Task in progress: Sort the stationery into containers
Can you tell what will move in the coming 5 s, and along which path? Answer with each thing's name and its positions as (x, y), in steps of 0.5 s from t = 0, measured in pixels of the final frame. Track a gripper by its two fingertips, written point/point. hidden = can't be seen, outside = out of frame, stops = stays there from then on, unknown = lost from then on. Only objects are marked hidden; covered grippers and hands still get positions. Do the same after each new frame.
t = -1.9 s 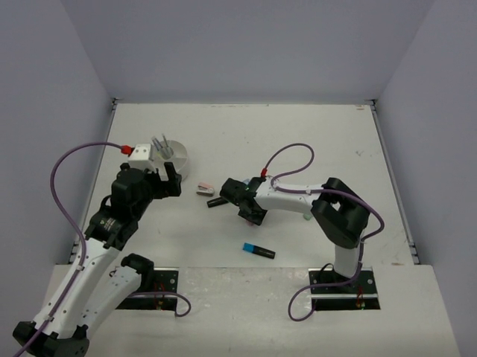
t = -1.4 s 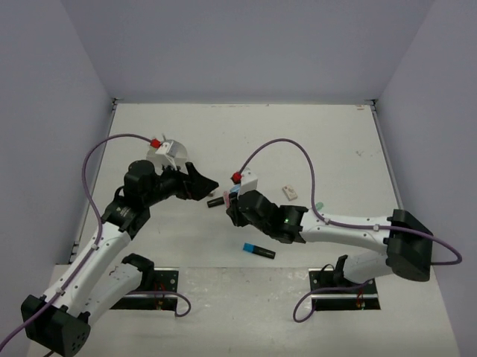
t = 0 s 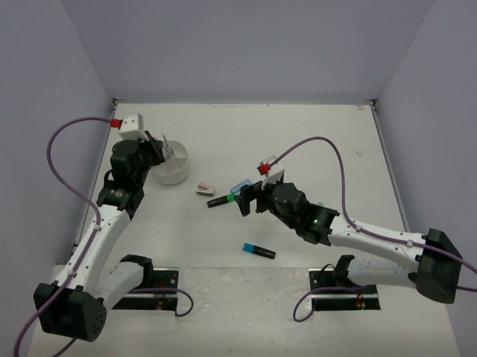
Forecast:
pink translucent correction tape: hidden (142, 138) (150, 143) hidden hidden hidden hidden hidden hidden hidden hidden
blue translucent correction tape: (241, 186) (241, 186) (241, 186) hidden (241, 186) (241, 186) (244, 189) (254, 189) (238, 183) (230, 162) (147, 119)
robot's left gripper: (158, 142)/(160, 141) (136, 130)/(137, 130) (147, 133)/(149, 133) (140, 137)/(156, 133) (104, 138)/(125, 122) (141, 162)/(163, 155) (150, 162)/(172, 158) (178, 165)/(197, 166) (227, 174)/(236, 182) (240, 176)/(241, 177) (130, 105)/(132, 105)
robot's right gripper: (234, 196)/(258, 184) (239, 201)/(259, 185) (238, 203)/(257, 187) (237, 201)/(258, 187) (221, 173)/(242, 181) (234, 183)/(248, 193) (240, 188)/(245, 192) (251, 193)/(256, 196) (232, 191)/(237, 188) (234, 189)/(244, 183) (257, 196)/(281, 185)

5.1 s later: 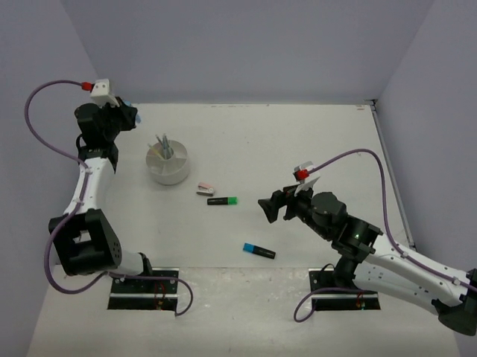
blue translucent correction tape: (133, 112) (151, 135) (157, 144) hidden hidden hidden hidden hidden hidden hidden hidden
green translucent correction tape: hidden hidden hidden hidden (313, 211) (303, 208) (275, 199) (246, 191) (199, 163) (149, 137) (143, 140)
robot's left gripper: (134, 109)/(136, 109) (151, 132)/(153, 132) (147, 136)/(159, 136) (113, 124)/(137, 113) (145, 151)/(168, 147) (154, 146)/(177, 147) (206, 165)/(220, 170) (225, 168)/(231, 171) (227, 157)/(228, 157) (119, 117)/(120, 117) (143, 126)/(144, 126)
robot's right gripper: (259, 200)/(283, 188) (258, 207)/(279, 192) (259, 207)/(281, 192) (297, 188)/(320, 196) (305, 207)/(319, 214) (304, 211)/(310, 214) (240, 202)/(246, 199) (229, 193)/(235, 189) (221, 191)/(246, 177) (258, 188)/(284, 179) (256, 192)/(281, 182)

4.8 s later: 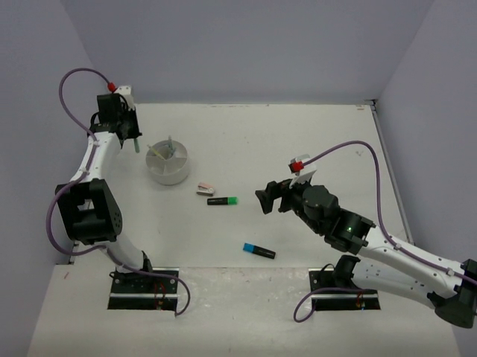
green translucent correction tape: (136, 141) (152, 139) (156, 143) (160, 149) (160, 149) (160, 149) (160, 149) (160, 149) (160, 149) (160, 149) hidden
small pink stapler: (205, 190) (205, 190) (205, 190) (205, 190) (205, 190) (205, 190) (205, 190) (208, 187) (207, 181) (204, 174) hidden
robot's left gripper: (136, 130)/(137, 130) (154, 127)/(155, 127) (151, 131)/(163, 132) (106, 114)/(136, 104) (136, 182)/(161, 175) (135, 178)/(161, 173) (139, 176)/(164, 172) (147, 174)/(171, 172) (192, 168)/(203, 176) (200, 166)/(202, 167) (196, 130)/(200, 129)
robot's right gripper: (257, 191)/(282, 181) (256, 192)/(281, 182) (256, 193)/(281, 182) (251, 203)/(275, 190) (223, 191)/(237, 177) (209, 200)/(216, 187) (206, 195)/(212, 184) (211, 193)/(215, 187) (199, 183)/(204, 175) (203, 182)/(210, 174) (238, 180)/(263, 168)

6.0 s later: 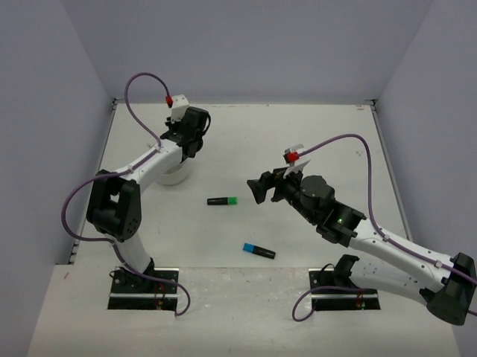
small white staple box: hidden hidden (289, 193) (271, 188) (247, 182) (234, 180) (230, 180) (183, 164) (161, 159) (154, 157) (153, 156)
robot's left gripper: (174, 136)/(177, 135) (172, 136)/(191, 132) (177, 128)/(204, 128) (174, 155)/(200, 160) (203, 168)/(223, 173) (225, 171)/(231, 173) (231, 171)/(231, 171) (182, 149)/(182, 149) (141, 151)/(141, 151) (146, 148)/(146, 148) (142, 150)/(142, 150)
robot's right gripper: (248, 180)/(273, 170) (253, 184)/(278, 174) (288, 193)/(311, 189) (288, 196)/(298, 194) (275, 196)/(281, 193) (231, 187)/(236, 182) (232, 189)/(237, 184) (235, 187)/(256, 173) (245, 189)/(266, 176) stops

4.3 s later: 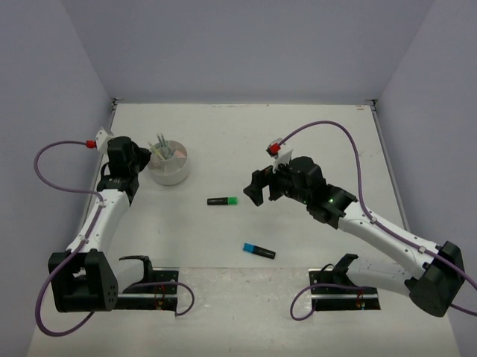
black highlighter with blue cap: (259, 251) (259, 251) (259, 251) (259, 251) (259, 251) (259, 251) (259, 250) (253, 242) (233, 209) (228, 199) (229, 196)
robot's left gripper: (145, 150)/(145, 150) (143, 148)/(143, 148) (141, 150)/(141, 150) (141, 145)/(141, 145) (141, 155)/(151, 144) (127, 138)/(150, 129) (140, 161)/(164, 157) (166, 164)/(184, 167) (213, 175)/(223, 183) (224, 176)/(230, 180) (228, 179)/(229, 180)
robot's right gripper: (245, 189)/(266, 176) (244, 191)/(265, 178) (243, 193)/(263, 180) (242, 196)/(263, 183) (243, 199)/(263, 186) (253, 250)/(265, 234) (257, 257)/(265, 245) (252, 243)/(255, 238) (226, 203)/(231, 199) (226, 201)/(230, 197) (227, 197)/(232, 193)

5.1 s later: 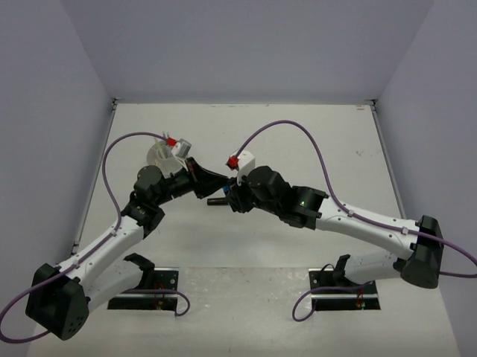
black highlighter with blue cap: (230, 196) hidden hidden hidden hidden (162, 165) (161, 167) (162, 167) (161, 167) (161, 167) hidden
black highlighter with green cap: (222, 201) (222, 201) (222, 201) (222, 201) (222, 201) (222, 201) (223, 202) (229, 208) (218, 191) (211, 182) hidden
robot's left gripper: (228, 178)/(230, 179) (175, 136)/(178, 135) (159, 145)/(162, 144) (155, 148)/(158, 147) (153, 155)/(179, 147) (148, 162)/(175, 158) (152, 172)/(180, 171) (187, 179)/(207, 182) (212, 174)/(217, 176) (210, 168)/(212, 168) (174, 140)/(176, 141)
robot's right gripper: (227, 196)/(232, 193) (250, 187)/(276, 178) (254, 190)/(279, 180) (251, 191)/(276, 181) (237, 196)/(260, 184) (221, 200)/(231, 184) (226, 205)/(228, 199) (232, 210)/(234, 205) (217, 197)/(220, 192) (213, 198)/(230, 180) (238, 193)/(261, 179)

